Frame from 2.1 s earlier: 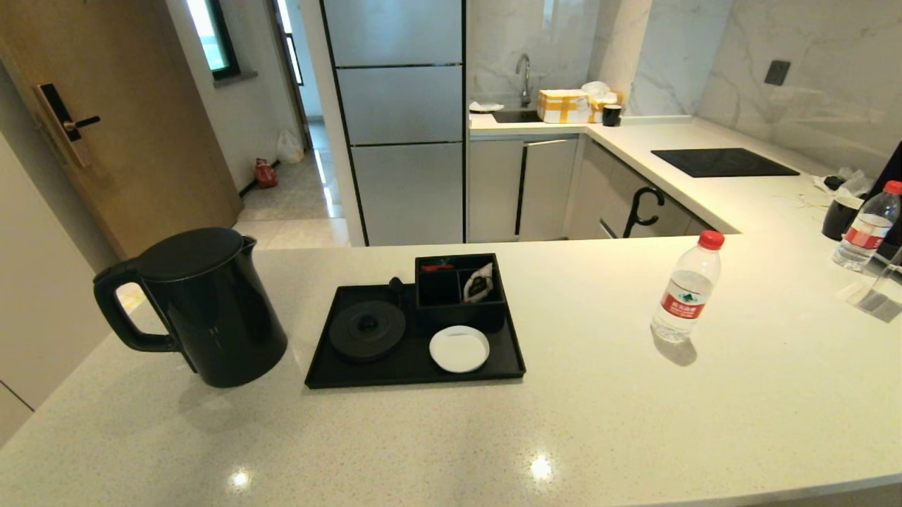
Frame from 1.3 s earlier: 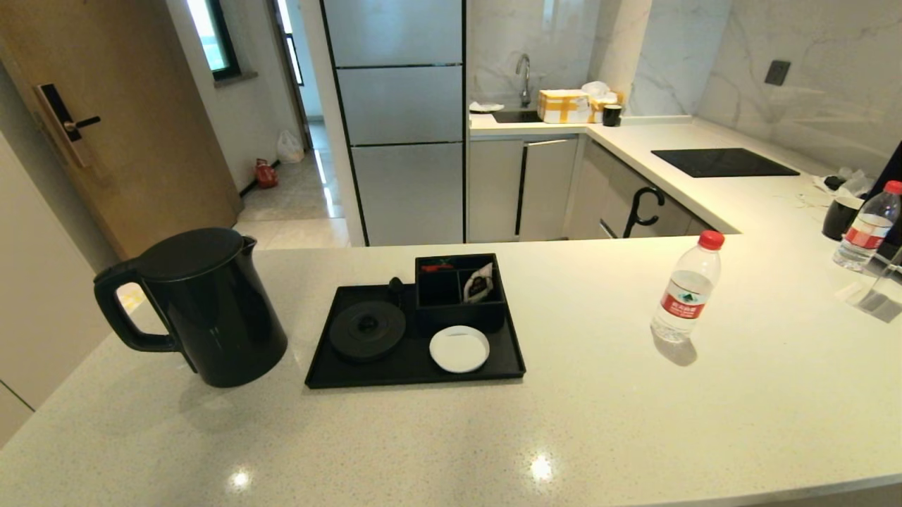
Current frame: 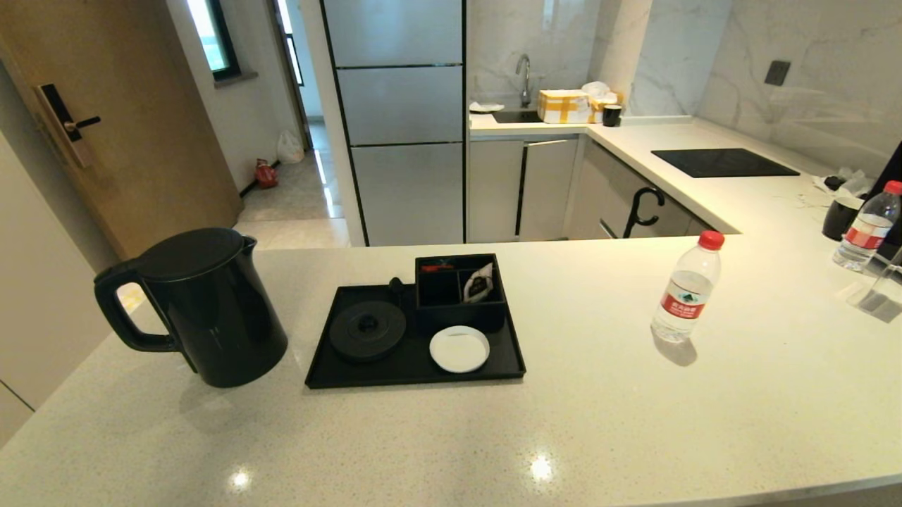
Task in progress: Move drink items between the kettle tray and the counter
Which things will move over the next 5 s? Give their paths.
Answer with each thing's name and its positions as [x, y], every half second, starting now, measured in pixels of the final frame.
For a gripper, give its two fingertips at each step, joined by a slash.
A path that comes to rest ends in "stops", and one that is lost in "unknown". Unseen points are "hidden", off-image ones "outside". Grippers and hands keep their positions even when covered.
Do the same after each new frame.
robot's right gripper: outside outside outside outside [901, 364]/outside [750, 327]/[752, 328] [687, 321]/[692, 322] [679, 307]/[718, 320] [662, 293]/[710, 311] [658, 289]/[712, 303] [656, 278]/[711, 293]

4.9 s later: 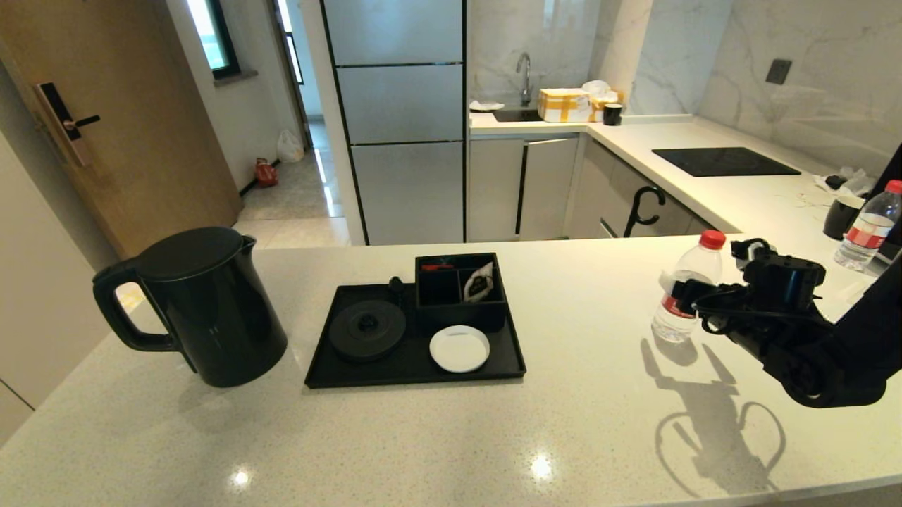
clear water bottle with red cap: [688, 290] [691, 286] [694, 282] [670, 277] [568, 282] [498, 288] [465, 300] [464, 304] stops
robot's right gripper: [656, 280]/[712, 294] [653, 276]/[710, 286] [666, 285]/[698, 289] [644, 277]/[674, 280] [531, 289]/[560, 284] [461, 292]/[490, 285] [436, 305]/[464, 296] [442, 310]/[468, 302] [436, 310]/[478, 298] [434, 316]/[484, 300] [441, 319]/[496, 301]

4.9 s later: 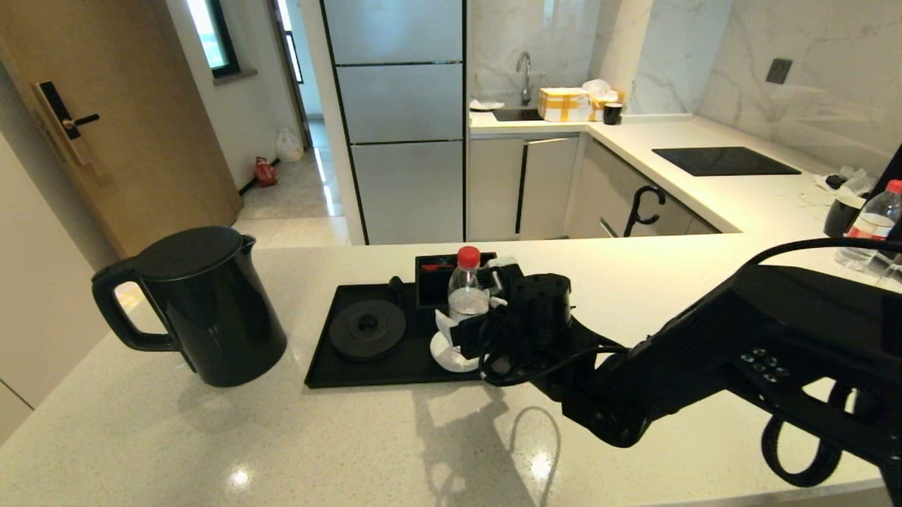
robot's left gripper: outside outside outside outside outside outside outside outside outside outside [33, 318]/[38, 316]
robot's right gripper: [437, 321]/[490, 303] [491, 266]/[551, 258] [683, 232]/[712, 235] outside outside outside outside stops

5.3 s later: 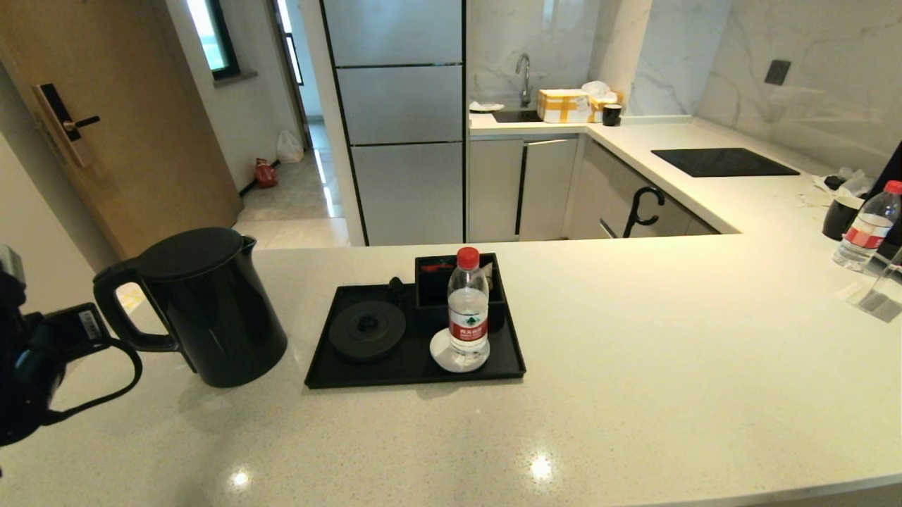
black electric kettle: [200, 306] [200, 306] [200, 306] [200, 306] [200, 306] [202, 304] [205, 301] [205, 299] [202, 294] [186, 284] [232, 263]
robot's left gripper: [50, 323]/[54, 322] [62, 351]/[85, 344] [42, 365]/[113, 344] [44, 355]/[130, 330] [55, 334]/[142, 313] [63, 326]/[148, 306] [71, 318]/[153, 299] [94, 308]/[138, 299] [107, 296]/[126, 292] [93, 278]/[113, 274] [92, 243]/[112, 238]

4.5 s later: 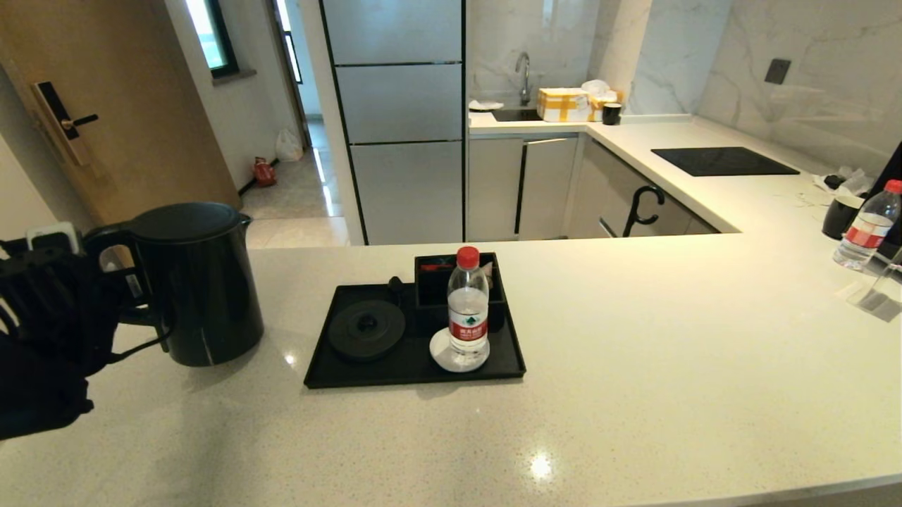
black electric kettle: [185, 283] [236, 261] [287, 240] [317, 244] [333, 267] [342, 280] stops
robot's left gripper: [91, 275]/[111, 271] [95, 241]/[115, 236] [203, 211]/[220, 209] [256, 234]/[271, 233] [275, 257]/[288, 257] [276, 266]/[289, 267] [281, 263]/[294, 264] [283, 260]/[296, 262] [282, 261]/[295, 263] [279, 268]/[298, 270] [263, 265]/[309, 270]

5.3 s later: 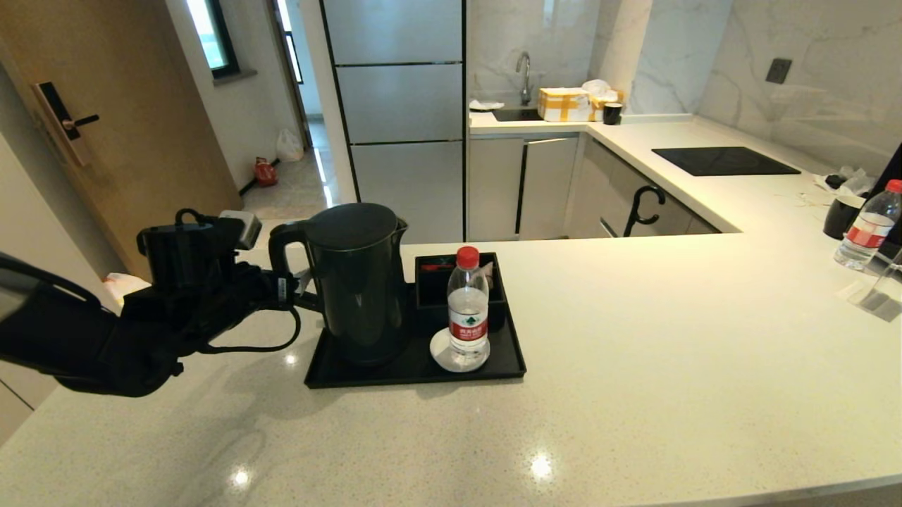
robot's left gripper: [254, 270]/[308, 275] [241, 281]/[303, 287] [198, 291]/[262, 294] [6, 316]/[11, 315] outside outside outside outside outside stops

